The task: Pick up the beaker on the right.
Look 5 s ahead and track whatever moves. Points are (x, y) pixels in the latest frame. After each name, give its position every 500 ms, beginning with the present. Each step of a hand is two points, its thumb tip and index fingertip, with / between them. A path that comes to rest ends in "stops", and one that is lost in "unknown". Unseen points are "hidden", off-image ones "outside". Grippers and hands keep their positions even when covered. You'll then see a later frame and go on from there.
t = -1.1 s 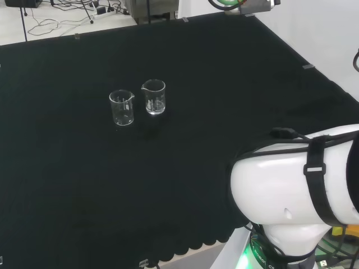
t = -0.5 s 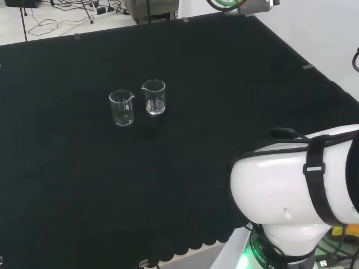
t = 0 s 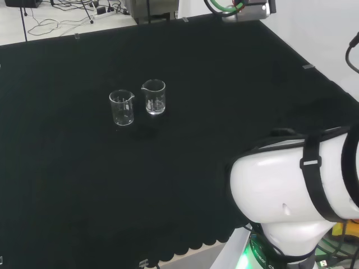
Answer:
white and black robot hand: outside outside outside (169, 64)/(176, 36) (165, 76)/(171, 50) (160, 89)/(162, 62) (158, 94)/(158, 67) (157, 97)/(156, 72) (156, 99)/(155, 74) (156, 101)/(154, 75) (154, 100)/(151, 75)

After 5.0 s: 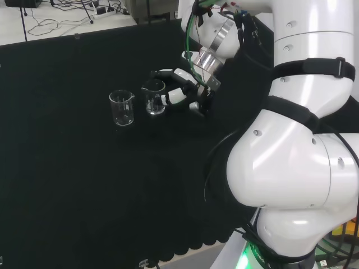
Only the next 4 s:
clear glass beaker with liquid: (154, 97) (154, 97) (154, 97) (154, 97) (154, 96) (154, 96) (156, 92) (158, 82) (160, 78)
white and black robot hand: (154, 100)/(151, 75) (152, 100)/(149, 76) (151, 101)/(148, 77) (150, 101)/(148, 78) (149, 102)/(147, 79) (148, 102)/(147, 80) (149, 99)/(148, 80) (152, 92)/(150, 70) (156, 88)/(152, 66)

